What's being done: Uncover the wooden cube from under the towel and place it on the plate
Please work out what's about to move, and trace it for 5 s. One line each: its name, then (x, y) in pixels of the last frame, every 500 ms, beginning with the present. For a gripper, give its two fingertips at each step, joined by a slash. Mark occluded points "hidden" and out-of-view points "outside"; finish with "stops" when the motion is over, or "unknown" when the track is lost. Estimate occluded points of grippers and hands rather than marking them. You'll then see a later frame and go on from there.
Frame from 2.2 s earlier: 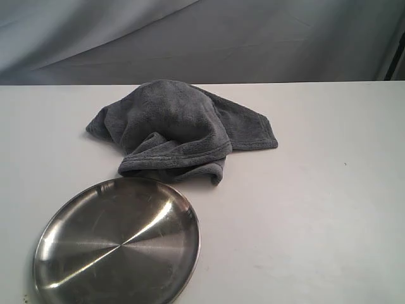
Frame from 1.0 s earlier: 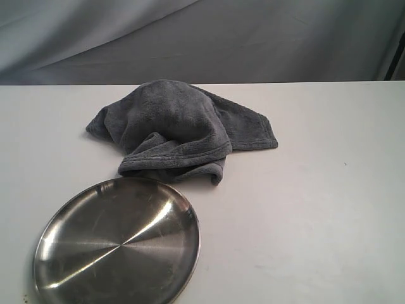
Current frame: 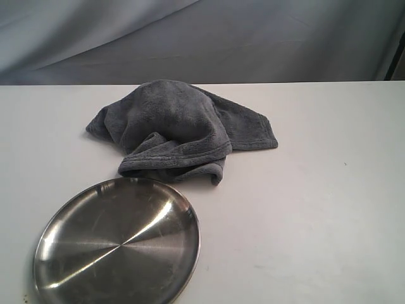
robot's left gripper: outside outside (75, 30)/(79, 32) (147, 55)/(148, 55) (131, 12)/(131, 12) (157, 78)/(157, 78) (181, 55)/(181, 55) outside (115, 69)/(115, 69) (203, 102)/(203, 102) (181, 71)/(183, 72)

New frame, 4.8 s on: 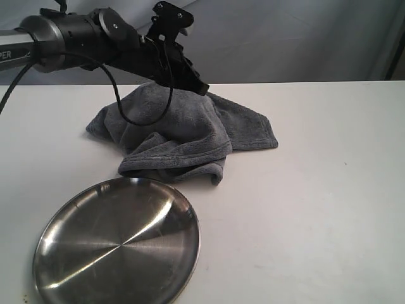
grey towel: (178, 130) (178, 130) (178, 130) (180, 130) (178, 129) (179, 124) (181, 113) (191, 89) (227, 86) (259, 160) (258, 198)
robot's left gripper: (202, 78)/(202, 78) (140, 74)/(164, 84) (138, 94)/(164, 107) (154, 109)/(160, 111) (154, 110)/(156, 111) (161, 87)/(163, 88) (166, 62)/(168, 63) (180, 24)/(181, 25) outside (259, 76)/(261, 79) (249, 141)/(251, 143)

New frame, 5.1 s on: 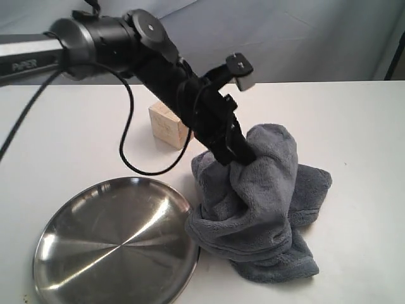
grey towel: (258, 206) (261, 211) (266, 210) stops
robot's left gripper: (256, 157)/(257, 160) (270, 181)/(271, 183) (279, 196)/(283, 203) (288, 171)/(314, 199) (239, 76)/(266, 99) (188, 40)/(203, 53) (174, 67)/(174, 67) (163, 73)/(194, 98) (166, 85)/(199, 105) (167, 95)/(199, 114) (167, 103)/(199, 121)

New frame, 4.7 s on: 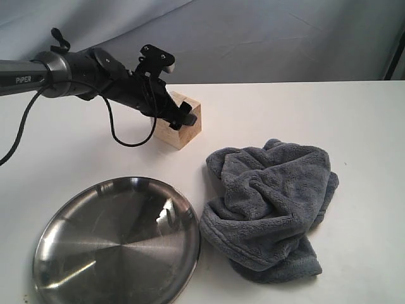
wooden cube: (176, 120) (177, 120) (179, 119) (176, 111) (153, 109) (124, 174) (120, 200) (122, 213) (122, 222) (120, 225) (118, 225)
robot's left gripper: (167, 100)/(199, 118) (168, 101)/(201, 117) (179, 102)/(206, 116) (179, 89)/(204, 107) (158, 81)/(185, 103) (123, 126)/(157, 148) (102, 173)/(138, 195) (112, 175)/(147, 196) (118, 192)/(150, 215) (118, 196)/(148, 223) (118, 196)/(147, 225)

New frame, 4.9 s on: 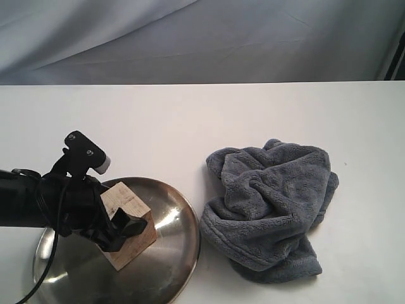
robot's left gripper: (118, 196)/(148, 224) (119, 196)/(147, 225) (119, 196)/(147, 226) (115, 186)/(150, 219) (99, 115)/(144, 156) (83, 96)/(98, 114) (76, 108)/(76, 108) (75, 115)/(75, 115) outside outside outside

